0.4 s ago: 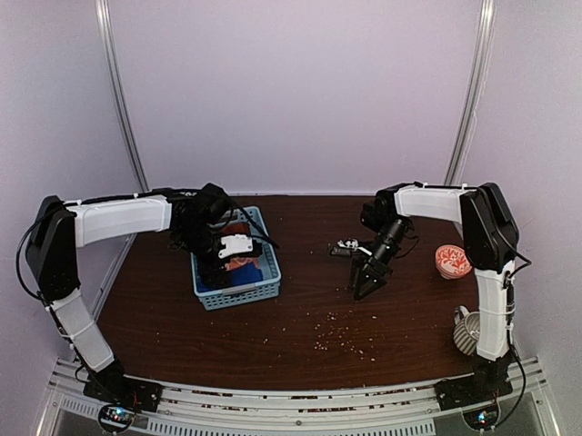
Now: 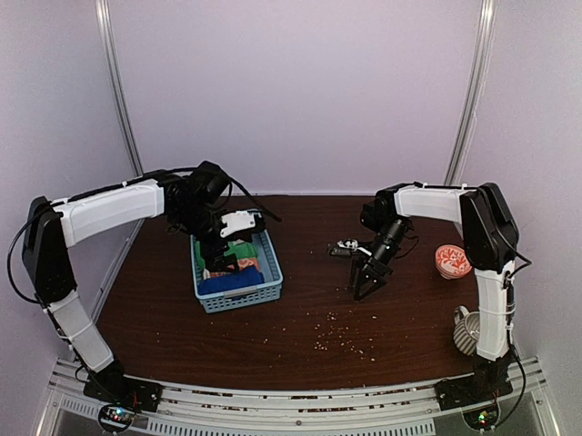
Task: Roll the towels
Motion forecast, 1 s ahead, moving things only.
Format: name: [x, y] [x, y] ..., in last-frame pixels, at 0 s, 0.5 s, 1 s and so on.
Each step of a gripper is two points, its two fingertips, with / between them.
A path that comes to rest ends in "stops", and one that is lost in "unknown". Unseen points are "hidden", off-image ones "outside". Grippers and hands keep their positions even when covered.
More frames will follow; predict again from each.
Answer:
robot's left gripper: [232, 239]/[237, 271] [212, 182]/[234, 213] [157, 187]/[191, 196]
robot's right gripper: [356, 300]/[352, 292] [358, 252]/[358, 242] [385, 195]/[411, 184]

